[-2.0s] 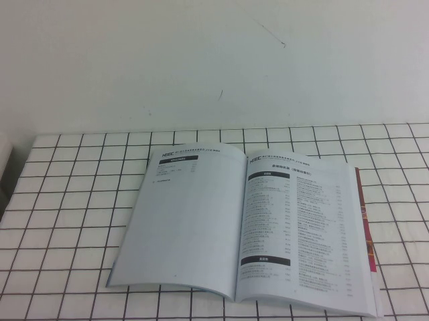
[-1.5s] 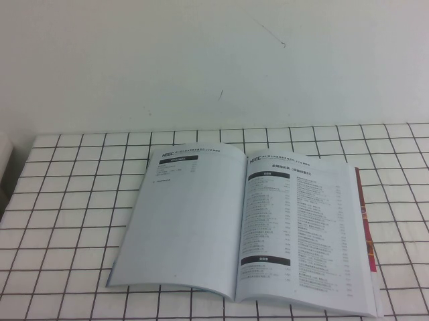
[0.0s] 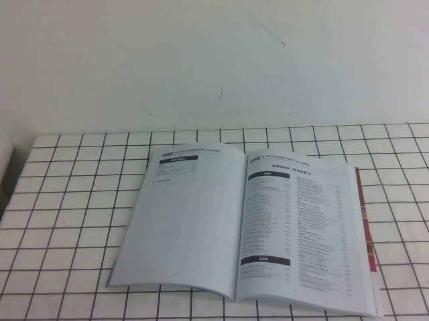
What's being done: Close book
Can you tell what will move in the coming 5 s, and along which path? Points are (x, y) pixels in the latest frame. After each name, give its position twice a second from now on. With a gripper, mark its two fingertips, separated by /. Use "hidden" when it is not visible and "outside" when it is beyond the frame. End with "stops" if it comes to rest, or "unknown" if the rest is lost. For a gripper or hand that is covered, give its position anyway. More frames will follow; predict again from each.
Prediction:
white HEEC catalogue book: (245, 227) (245, 227) (245, 227) (245, 227) (245, 227) (245, 227) (250, 227) (276, 226) (304, 231) stops
left gripper: outside outside outside outside outside (126, 203)/(126, 212) (140, 217)/(140, 226) (195, 219)/(193, 228) (206, 169)/(207, 187) (128, 189)/(134, 248) (50, 210)/(62, 310)
right gripper: outside outside outside outside outside (337, 257)/(341, 271) (337, 257)/(340, 270) (339, 257)/(343, 270) (347, 259)/(351, 272) outside outside

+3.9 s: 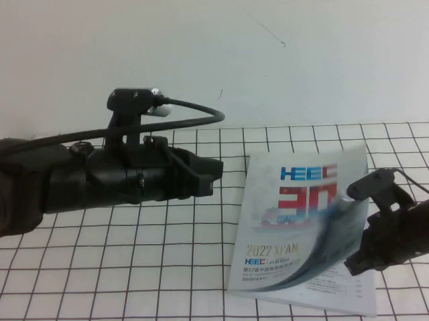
left gripper: (222, 165)/(221, 175) (144, 185)/(149, 236) (65, 206)/(76, 297) (41, 227)/(52, 315) (30, 249)/(40, 320) outside outside outside outside outside outside

